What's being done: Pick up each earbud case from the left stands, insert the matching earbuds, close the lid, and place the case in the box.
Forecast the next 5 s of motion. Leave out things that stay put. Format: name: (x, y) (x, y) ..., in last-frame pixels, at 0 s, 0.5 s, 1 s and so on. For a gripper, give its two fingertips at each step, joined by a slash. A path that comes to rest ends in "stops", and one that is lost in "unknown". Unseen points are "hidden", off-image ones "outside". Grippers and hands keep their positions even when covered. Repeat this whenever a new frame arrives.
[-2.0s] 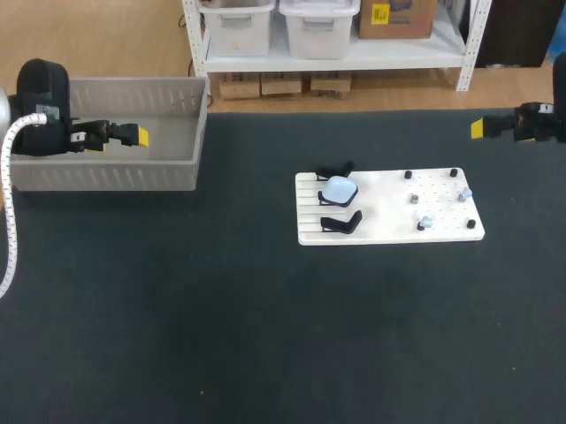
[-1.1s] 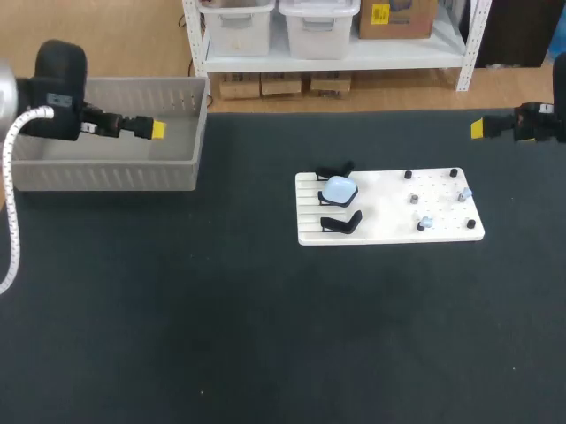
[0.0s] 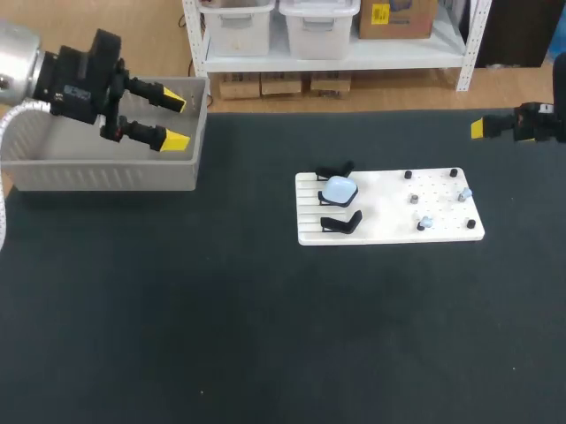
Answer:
robot's left gripper: (182, 107)/(185, 141) (202, 123)/(199, 156) (241, 141)/(237, 176) (278, 155)/(277, 186) (303, 171)/(303, 199) (315, 179)/(314, 202) (327, 180)/(326, 203) (334, 181)/(333, 203) (335, 185)/(334, 201) (336, 187)/(335, 203) (337, 189)/(336, 198)

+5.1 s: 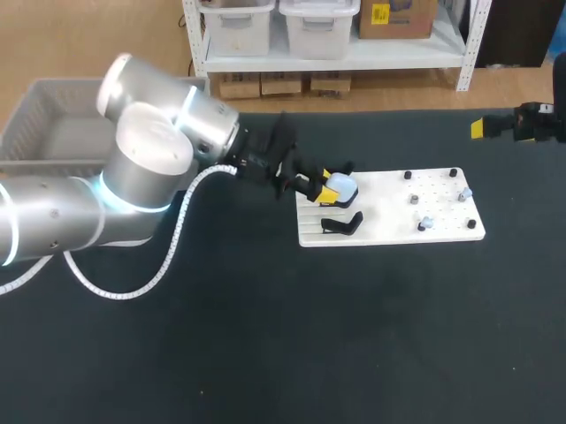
light blue earbud case: (341, 187) (333, 169) (322, 155) (326, 159) stops
robot's left gripper: (337, 187)/(336, 196) (330, 167)/(329, 176) (321, 157)/(320, 166) (326, 160)/(325, 170) stops
robot's right gripper: (474, 133)/(514, 136) (474, 133)/(514, 136) (474, 133)/(514, 136) (474, 133)/(514, 136) (451, 141)/(489, 135) (401, 173)/(436, 157) (354, 177)/(387, 161) (336, 176)/(368, 162) (329, 172)/(362, 160) (329, 170)/(363, 159) (328, 163)/(364, 152)

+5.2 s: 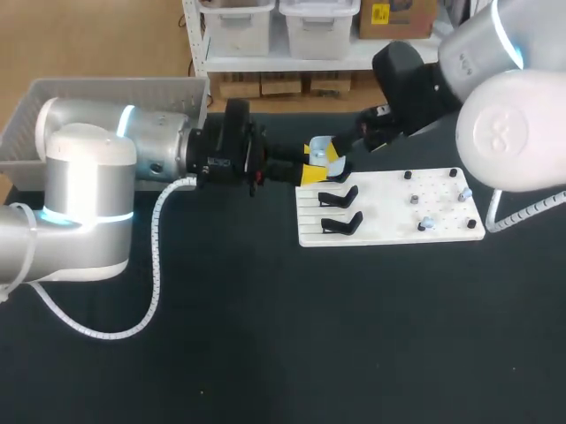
light blue earbud case: (327, 156) (325, 151) (322, 148) stops
robot's left gripper: (326, 161)/(326, 171) (325, 153)/(325, 164) (320, 150)/(319, 162) stops
robot's right gripper: (330, 157)/(367, 147) (347, 120)/(385, 100) (409, 143)/(451, 116) (450, 171)/(497, 145) (457, 194)/(491, 173) (454, 197)/(480, 182) (457, 198)/(476, 187) (459, 197)/(476, 188) (459, 198)/(475, 189) stops

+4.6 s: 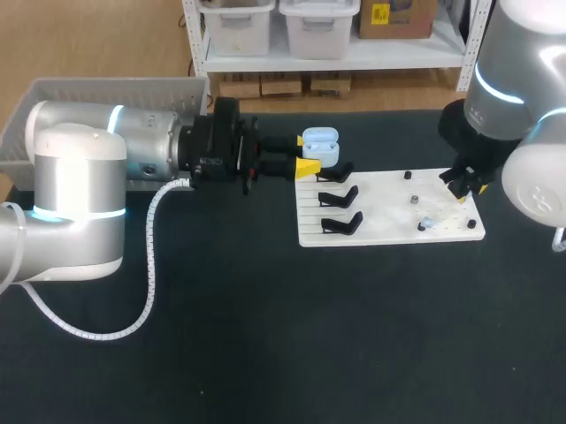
light blue earbud case: (320, 148) (320, 148) (320, 148) (320, 148) (320, 148) (320, 148) (320, 148) (320, 148) (328, 158) (334, 164) (334, 164)
light blue earbud: (466, 193) (466, 193) (460, 189) (454, 185) (447, 180) (426, 169) (404, 158) (383, 148) (376, 150) (369, 151) (364, 147)
robot's left gripper: (320, 151)/(320, 163) (320, 151)/(320, 163) (320, 151)/(320, 163) (320, 151)/(320, 163) (320, 151)/(320, 163) (320, 151)/(320, 163) (320, 151)/(320, 163) (320, 151)/(320, 163) (330, 166)/(330, 178) stops
robot's right gripper: (461, 199)/(474, 192) (461, 200)/(474, 193) (463, 199)/(471, 195) (461, 190)/(470, 185) (440, 182)/(450, 178) (402, 171)/(414, 169) (401, 170)/(413, 168) (378, 152)/(391, 154) (368, 150)/(381, 154) (361, 154)/(373, 158) (360, 153)/(372, 156)

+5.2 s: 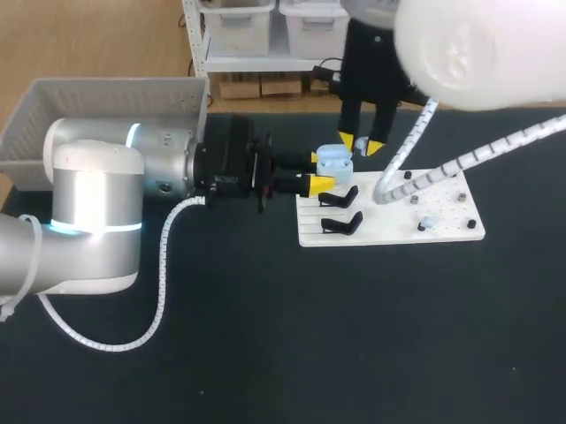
light blue earbud: (362, 146) (351, 149) (340, 153) (334, 155) (335, 157) (337, 159) (340, 162) stops
robot's right gripper: (356, 149)/(368, 153) (337, 149)/(349, 153) (337, 152)/(347, 155) (335, 156)/(345, 160) (335, 157)/(345, 162) (336, 163)/(346, 167) (324, 150)/(357, 161) (387, 165)/(426, 174) (423, 190)/(460, 197) (422, 215)/(457, 221) (422, 218)/(445, 222)

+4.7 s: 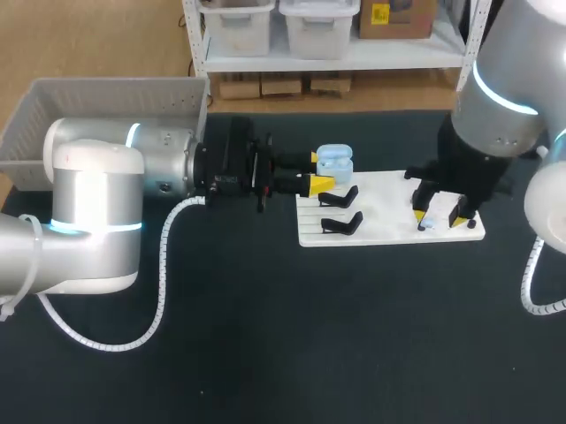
light blue earbud: (426, 223) (426, 223) (426, 223) (426, 223) (426, 223) (426, 223) (426, 223) (425, 197) (418, 175) (389, 168) (360, 161)
robot's right gripper: (421, 219)/(452, 224) (421, 218)/(444, 221) (424, 224)/(444, 227) (424, 225)/(441, 228) (421, 226)/(436, 228) (422, 226)/(435, 228) (422, 225)/(432, 227) (420, 208)/(431, 210) (412, 170)/(423, 169) (361, 152)/(372, 149) (336, 161)/(347, 158)

